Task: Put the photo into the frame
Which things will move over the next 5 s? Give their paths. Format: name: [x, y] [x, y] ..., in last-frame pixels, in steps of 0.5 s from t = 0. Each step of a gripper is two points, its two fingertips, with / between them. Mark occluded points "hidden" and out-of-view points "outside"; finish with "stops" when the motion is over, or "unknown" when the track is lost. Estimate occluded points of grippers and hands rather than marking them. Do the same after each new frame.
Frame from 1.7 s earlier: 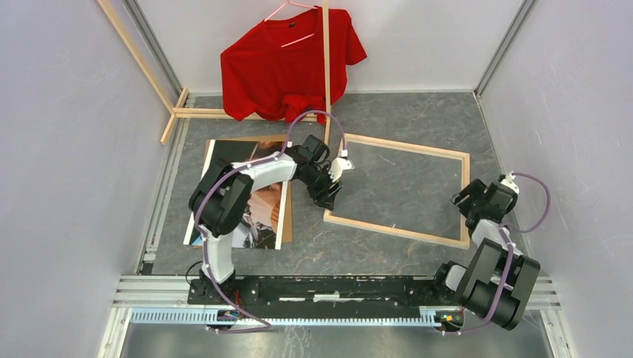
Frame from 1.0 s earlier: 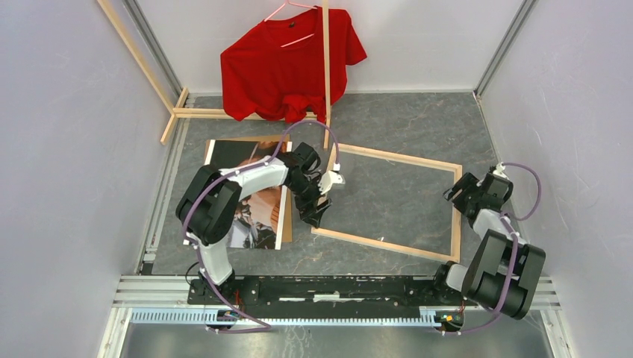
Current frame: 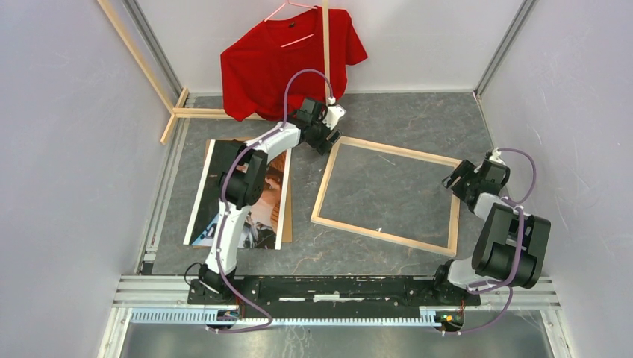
wooden picture frame: [390, 193] [401, 203] [392, 208] [373, 204] [365, 196] [364, 196] [360, 205] [357, 212] stops
clear acrylic sheet: [390, 193] [401, 203] [392, 208] [373, 204] [365, 196] [364, 196] [360, 205] [357, 212] stops
robot's left gripper: [317, 138]/[331, 152] [323, 166]/[333, 183] [317, 186]/[324, 204] [286, 165]/[299, 179] [289, 149]/[302, 162] [287, 156]/[300, 170] [280, 166]/[294, 181] [300, 174]/[313, 192] [294, 180]/[306, 198] stops
robot's right gripper: [444, 181]/[459, 193] [453, 184]/[470, 196] [443, 181]/[461, 191] [415, 185]/[432, 193] [415, 180]/[431, 190] [415, 171]/[431, 181] [410, 186]/[430, 194] [408, 200]/[427, 209] [414, 198]/[430, 207] [402, 211]/[418, 218] [398, 203]/[416, 209]

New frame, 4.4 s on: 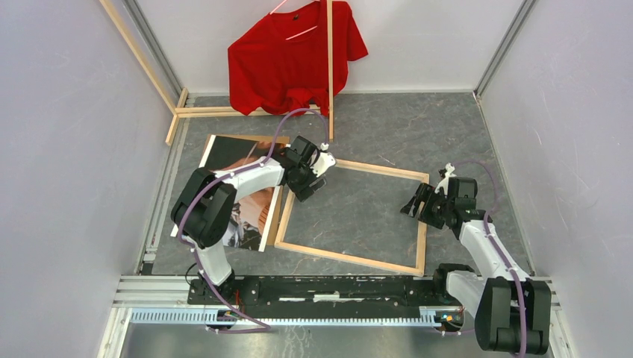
robot's left gripper: [295, 179]/[307, 196] [296, 177]/[308, 195] [283, 163]/[298, 179] [282, 171]/[296, 185] [283, 172]/[296, 185] [281, 183]/[294, 194] [284, 183]/[296, 194] [290, 185]/[299, 193] [294, 182]/[302, 189] [292, 181]/[303, 190] [278, 177]/[291, 184]
robot's right gripper: [402, 210]/[419, 217] [397, 208]/[415, 215] [394, 190]/[410, 195] [387, 189]/[403, 192] [352, 192]/[368, 193] [327, 198]/[342, 198] [315, 200]/[329, 199] [326, 191]/[342, 190] [383, 182]/[402, 185] [368, 182]/[386, 184] [362, 168]/[382, 169]

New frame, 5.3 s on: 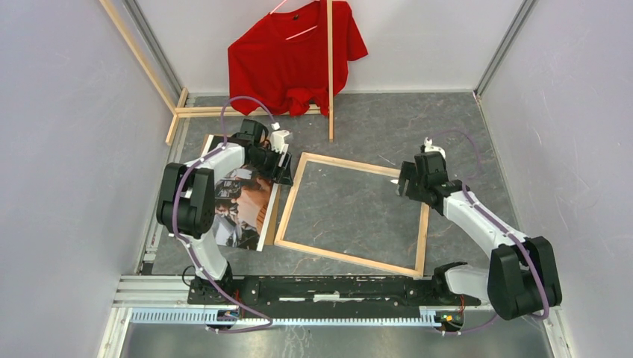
wooden picture frame: [356, 212] [363, 213] [363, 213] [363, 213] [363, 213] [361, 205] [360, 201] [364, 200] [393, 199] [417, 193] [425, 189]
robot's left gripper: [281, 178]/[293, 184] [293, 190]/[302, 196] [289, 190]/[300, 196] [270, 176]/[284, 183] [265, 177]/[280, 184] [271, 186]/[287, 191] [287, 184]/[297, 180] [291, 186]/[298, 181] [280, 179]/[293, 180] [275, 185]/[290, 193] [283, 185]/[297, 199]
robot's right gripper: [400, 189]/[422, 194] [403, 207]/[424, 213] [336, 218]/[349, 207] [325, 256]/[331, 240] [330, 256]/[331, 250] [327, 243]/[327, 241] [324, 235]/[325, 234] [323, 234]/[324, 232] [349, 221]/[350, 220] [366, 206]/[367, 204] [369, 195]/[378, 187]

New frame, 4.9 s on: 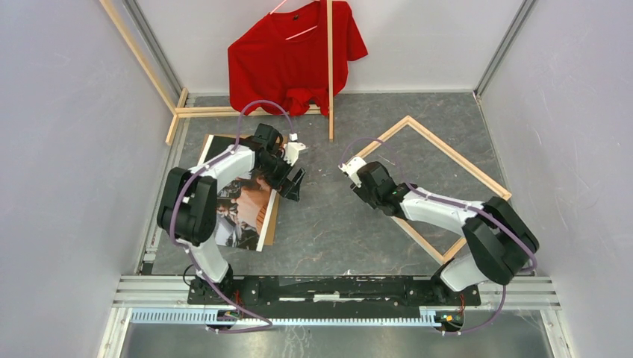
wooden picture frame: [425, 189] [425, 189] [425, 189] [425, 189] [425, 189] [425, 189] [429, 186] [435, 182] stops
printed photo: [229, 191] [229, 191] [229, 191] [231, 185] [231, 185] [231, 185] [218, 185] [212, 185] stops
brown backing board: [236, 189] [236, 189] [236, 189] [235, 183] [235, 183] [235, 183] [220, 181] [215, 181] stops
robot's left gripper: [283, 186]/[298, 199] [267, 209]/[267, 236] [273, 229]/[259, 253] [281, 209]/[272, 234] [276, 196]/[272, 221] [288, 170]/[291, 192] [257, 155]/[266, 174] [254, 166]/[263, 189] [262, 178]/[269, 202] [261, 177]/[269, 201] [253, 171]/[262, 194]
robot's right gripper: [370, 196]/[378, 189] [349, 215]/[359, 207] [365, 229]/[373, 224] [381, 222]/[391, 220] [360, 220]/[367, 218] [356, 222]/[364, 220] [381, 217]/[390, 216] [394, 216]/[406, 217] [400, 222]/[413, 224] [373, 220]/[396, 223] [365, 224]/[388, 228]

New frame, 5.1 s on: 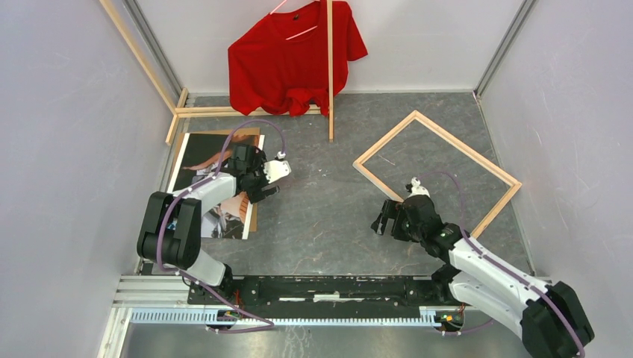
clear acrylic sheet: [357, 214] [357, 214] [357, 216] [358, 216] [365, 219] [375, 224] [376, 227] [372, 231] [356, 243] stops
robot's left gripper: [253, 172]/[262, 194] [253, 172]/[262, 194] [252, 171]/[261, 193] [272, 171]/[279, 192] [284, 173]/[291, 193] [298, 177]/[305, 196] [312, 180]/[320, 198] [319, 190]/[328, 207] [331, 191]/[341, 205] [328, 187]/[337, 204] [260, 205]/[260, 227]
robot's right gripper: [372, 227]/[396, 232] [363, 224]/[383, 229] [349, 223]/[365, 229] [350, 212]/[366, 220] [356, 201]/[370, 211] [356, 194]/[370, 204] [359, 184]/[374, 193] [366, 182]/[382, 189] [374, 169]/[395, 173] [383, 223]/[406, 227] [384, 261]/[406, 266]

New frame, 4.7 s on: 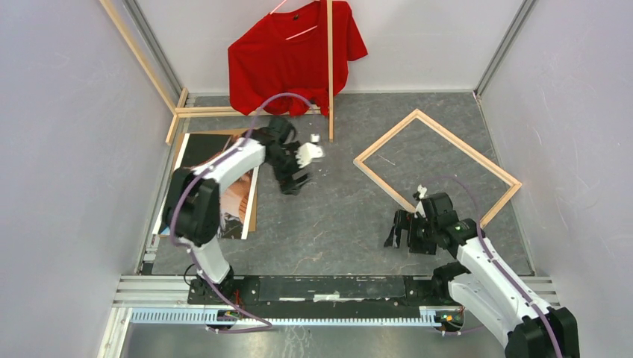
wooden picture frame: [437, 181] [437, 181] [437, 181] [437, 181] [437, 181] [437, 181] [437, 181] [436, 180] [400, 184] [380, 204] [375, 211]
clear acrylic sheet: [356, 243] [356, 243] [356, 243] [350, 243] [373, 181] [449, 146] [497, 123] [488, 115] [455, 115] [417, 122] [414, 120]
robot's left gripper: [292, 173]/[299, 194] [255, 209]/[251, 233] [258, 211]/[252, 234] [257, 212]/[252, 234] [279, 161]/[284, 186] [310, 125]/[324, 143] [364, 134]/[377, 152] [361, 148]/[368, 156] [323, 182]/[329, 189] [299, 220]/[309, 236] [308, 170]/[321, 181]
robot's right gripper: [385, 245]/[408, 250] [383, 269]/[404, 275] [382, 276]/[398, 282] [372, 247]/[375, 249] [378, 197]/[378, 197] [450, 133]/[450, 133] [462, 136]/[462, 136] [457, 134]/[457, 134] [434, 133]/[434, 133] [417, 137]/[417, 137] [418, 140]/[418, 140]

